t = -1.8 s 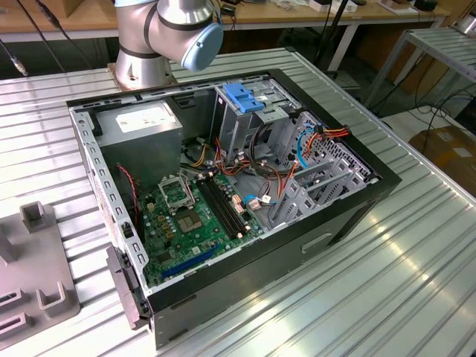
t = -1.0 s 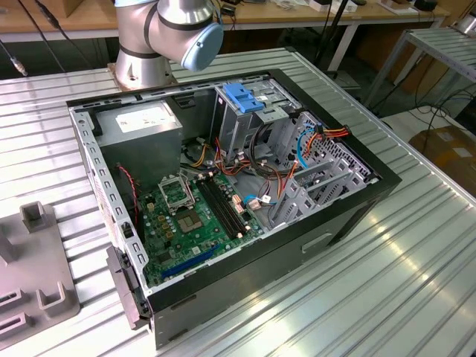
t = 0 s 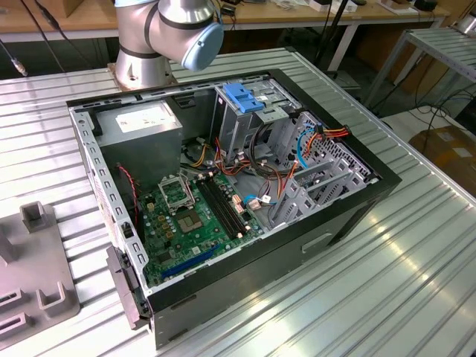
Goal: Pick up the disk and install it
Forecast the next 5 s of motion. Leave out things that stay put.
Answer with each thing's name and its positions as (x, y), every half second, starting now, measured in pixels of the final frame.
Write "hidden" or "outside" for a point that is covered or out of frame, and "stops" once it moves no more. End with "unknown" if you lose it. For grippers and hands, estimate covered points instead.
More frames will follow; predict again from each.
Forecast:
hard disk in blue caddy: hidden hidden hidden hidden hidden hidden (4, 98) (9, 78) (15, 65) (23, 59) (33, 56)

